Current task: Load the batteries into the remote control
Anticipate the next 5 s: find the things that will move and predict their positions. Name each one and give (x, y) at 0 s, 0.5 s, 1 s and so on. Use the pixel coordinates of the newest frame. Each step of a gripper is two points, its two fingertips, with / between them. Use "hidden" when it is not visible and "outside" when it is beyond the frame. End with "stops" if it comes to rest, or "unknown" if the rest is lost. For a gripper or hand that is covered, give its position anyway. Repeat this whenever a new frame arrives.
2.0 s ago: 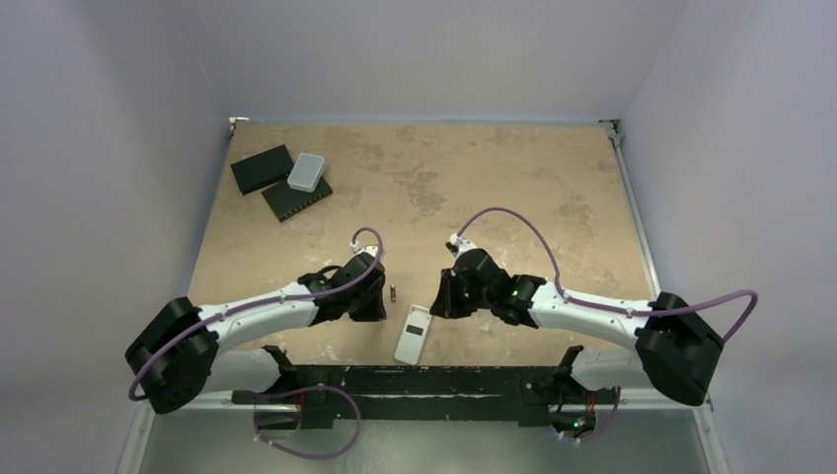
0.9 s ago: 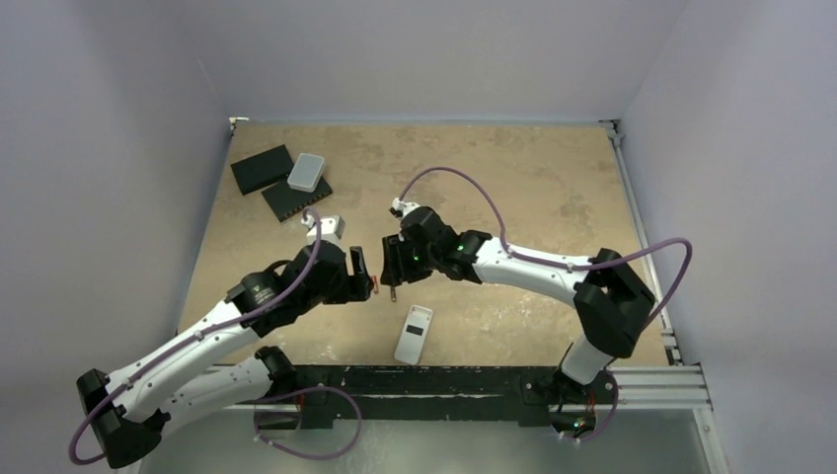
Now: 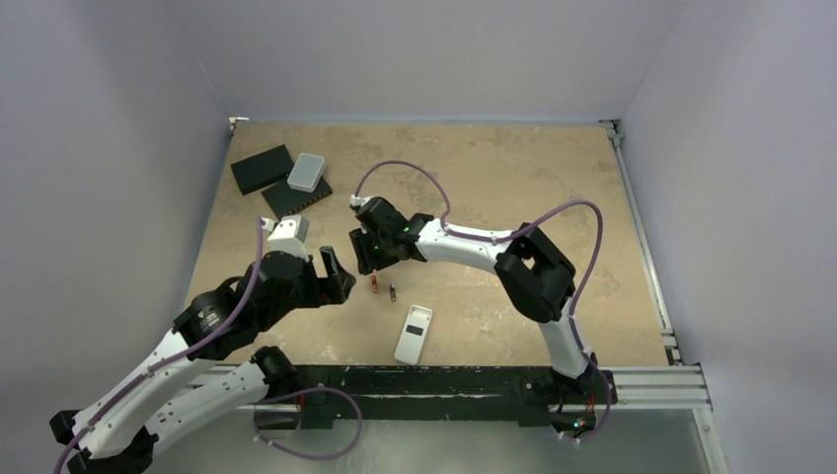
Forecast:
red battery: (375, 284) (375, 284) (376, 286) (378, 291) (377, 293) (377, 294) (378, 294) (378, 295) hidden hidden (409, 300)
robot's right gripper: (361, 270)/(374, 265) (370, 272)/(377, 268) (373, 274)/(380, 270) (385, 284)/(391, 280) (383, 282)/(390, 277) (376, 286)/(385, 277) (376, 296)/(385, 286) (377, 298)/(384, 290) (378, 297)/(380, 293) (377, 302)/(380, 299) (404, 310)/(406, 306)

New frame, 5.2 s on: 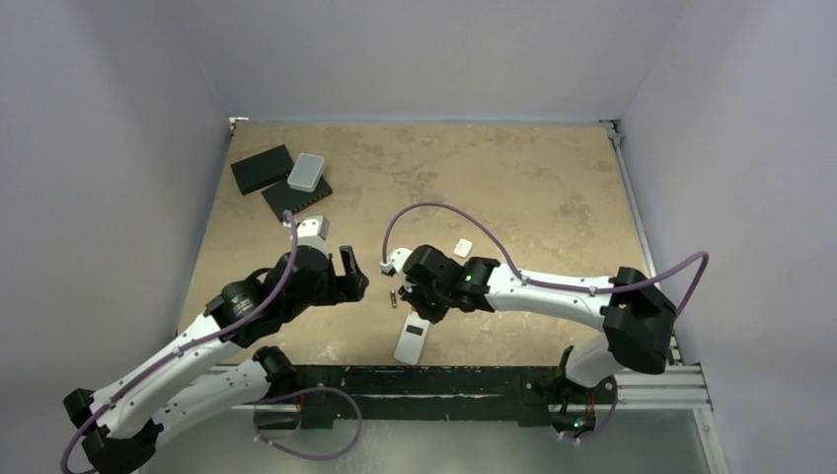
red battery: (409, 300) (411, 300) (411, 302) hidden hidden hidden hidden hidden hidden (424, 313) (424, 313)
robot's left gripper: (331, 282)/(366, 280) (347, 286)/(382, 285) (345, 289)/(380, 287) (334, 294)/(369, 290) (334, 294)/(369, 290) (335, 294)/(370, 290) (335, 294)/(370, 290) (335, 294)/(370, 290) (335, 294)/(370, 289) (337, 294)/(371, 290) (356, 307)/(386, 305)
robot's right gripper: (422, 314)/(424, 310) (433, 313)/(435, 310) (433, 314)/(435, 310) (428, 317)/(430, 314) (427, 315)/(429, 311) (429, 315)/(430, 312) (428, 315)/(430, 311) (426, 315)/(429, 310) (425, 315)/(429, 309) (419, 309)/(427, 298) (432, 303)/(446, 295)

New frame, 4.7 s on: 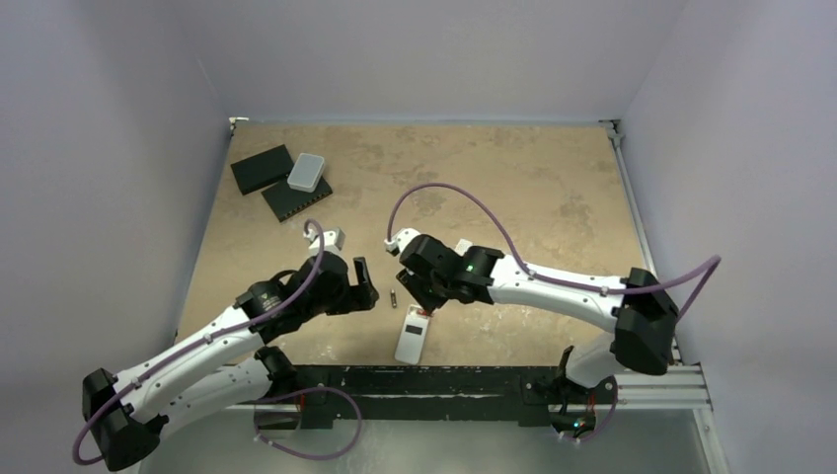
robot's left gripper: (343, 298)/(376, 294) (368, 313)/(392, 312) (388, 318)/(396, 318) (397, 318)/(403, 317) (401, 315)/(407, 314) (401, 312)/(407, 311) (408, 309)/(413, 309) stops
robot's right gripper: (421, 301)/(432, 290) (439, 307)/(452, 302) (432, 315)/(443, 314) (428, 314)/(438, 314) stops

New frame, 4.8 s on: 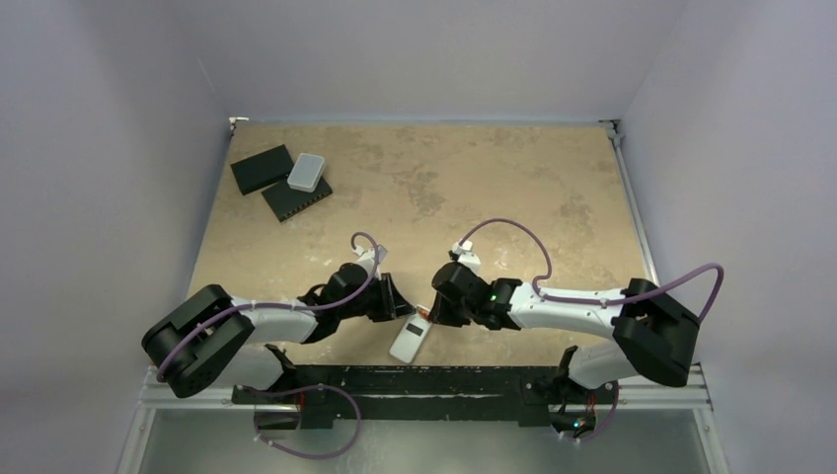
robot's left gripper: (411, 309)/(415, 309) (411, 308)/(415, 308) (407, 314)/(410, 314) (402, 320)/(406, 319) (398, 325)/(402, 324) (395, 332)/(400, 331) (397, 340)/(402, 338) (400, 347)/(405, 346) (401, 328)/(410, 327) (400, 316)/(408, 314) (404, 314)/(411, 312)

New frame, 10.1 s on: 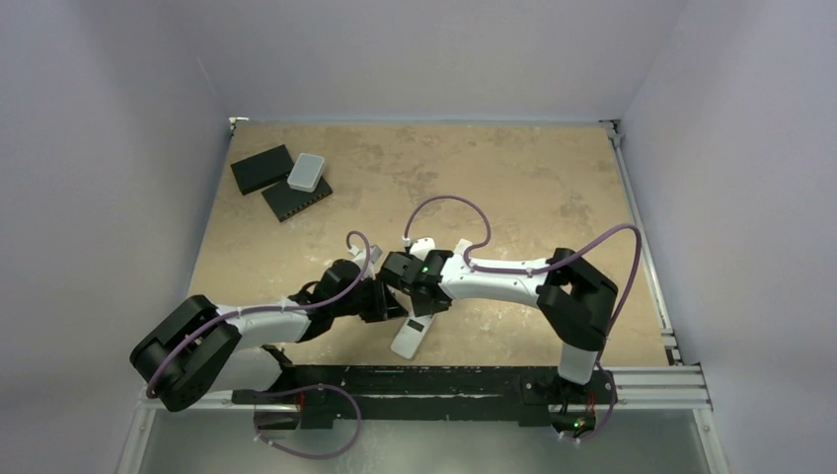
robot's left gripper: (404, 312)/(407, 312) (402, 313)/(404, 313) (399, 315)/(403, 315) (392, 319)/(401, 318) (390, 321)/(399, 320) stops

